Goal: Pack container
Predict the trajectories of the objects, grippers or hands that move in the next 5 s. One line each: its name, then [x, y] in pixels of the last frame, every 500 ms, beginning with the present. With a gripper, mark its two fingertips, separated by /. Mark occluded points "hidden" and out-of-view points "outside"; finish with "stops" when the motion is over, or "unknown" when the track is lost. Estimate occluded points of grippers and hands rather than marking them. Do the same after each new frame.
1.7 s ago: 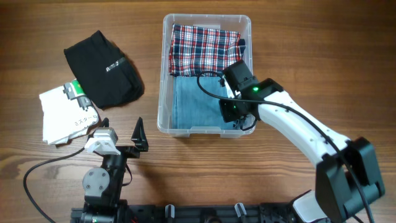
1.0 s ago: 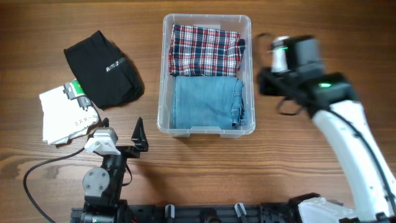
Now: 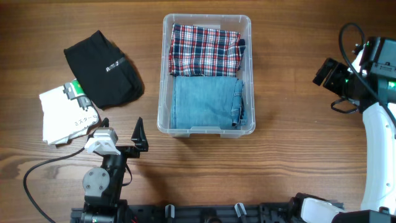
folded black garment: [104, 70] [104, 70] [104, 70] [104, 70] [104, 70] [104, 70] [104, 70] [105, 71] [106, 71] [107, 69] [129, 45]
robot's left gripper: [108, 118]/[139, 118] [100, 118]/[133, 116] [96, 76]/[131, 69] [98, 45]/[130, 31] [109, 51]/[137, 43] [100, 56]/[129, 53] [108, 58]/[136, 60] [113, 64]/[131, 65] [120, 67]/[123, 67] [120, 61]/[121, 61] [120, 23]/[121, 23]

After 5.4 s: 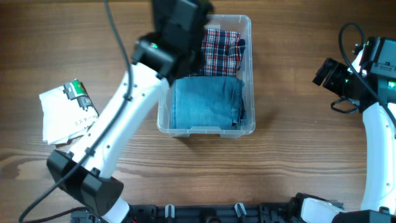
folded black garment: [179, 36] [191, 44] [203, 53] [205, 55] stops
robot's left gripper: [181, 24]/[182, 24] [205, 42]/[206, 42] [206, 45]/[228, 55] [207, 41]/[237, 51] [210, 23]/[210, 23] [214, 52]/[220, 51] [210, 44]/[220, 42] [118, 51]/[151, 36] [56, 91]/[83, 67] [49, 124]/[73, 101] [42, 115]/[69, 96]

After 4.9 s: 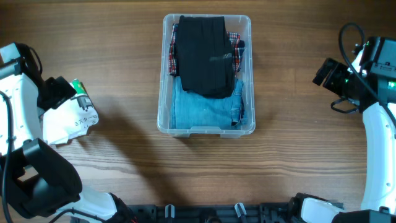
white printed T-shirt: [67, 113] [67, 113] [67, 113] [66, 111] [61, 106] [55, 100] [76, 79] [104, 57] [197, 67] [203, 84] [210, 96]
robot's left gripper: [42, 118]/[70, 98] [50, 119]/[76, 101] [58, 123]/[83, 106] [67, 118]/[73, 114] [69, 117]/[70, 116] [56, 102]/[57, 102] [58, 93]/[59, 93] [109, 62]/[109, 62] [189, 74]/[190, 74] [200, 89]/[201, 89] [204, 95]/[205, 95]

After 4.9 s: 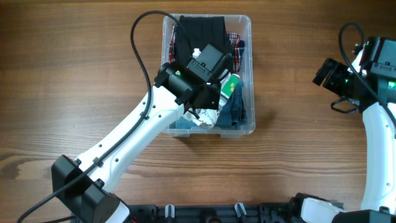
white printed T-shirt: [207, 97] [215, 94] [212, 101] [210, 105] stops
robot's left gripper: [203, 96]/[204, 96] [207, 90]/[207, 91] [205, 101]/[206, 101] [198, 88]/[211, 117] [209, 82]/[214, 91] [216, 102]/[218, 105] [217, 106]/[219, 109] [172, 67]/[183, 72] [67, 74]/[112, 66] [67, 74]/[112, 66] [58, 84]/[105, 76]

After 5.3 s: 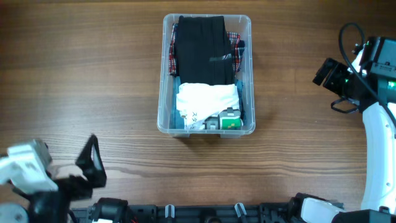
robot's left gripper: [48, 143]/[95, 136] [83, 126]/[120, 125] [107, 113]/[139, 116] [110, 118]/[141, 119] stops
robot's right gripper: [319, 73]/[349, 89] [319, 73]/[349, 89] [319, 73]/[349, 89] [319, 73]/[349, 89] [319, 73]/[349, 89] [319, 73]/[349, 89] [320, 72]/[350, 89] [343, 80]/[382, 97] [326, 138]/[368, 138] [300, 118]/[333, 119] [284, 111]/[312, 110]

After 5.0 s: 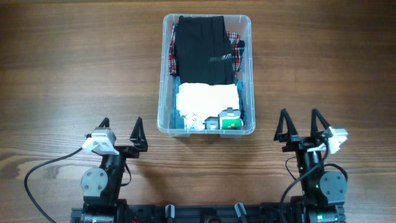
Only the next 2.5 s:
robot's right gripper: [284, 111]/[312, 110] [275, 116]/[304, 113] stops

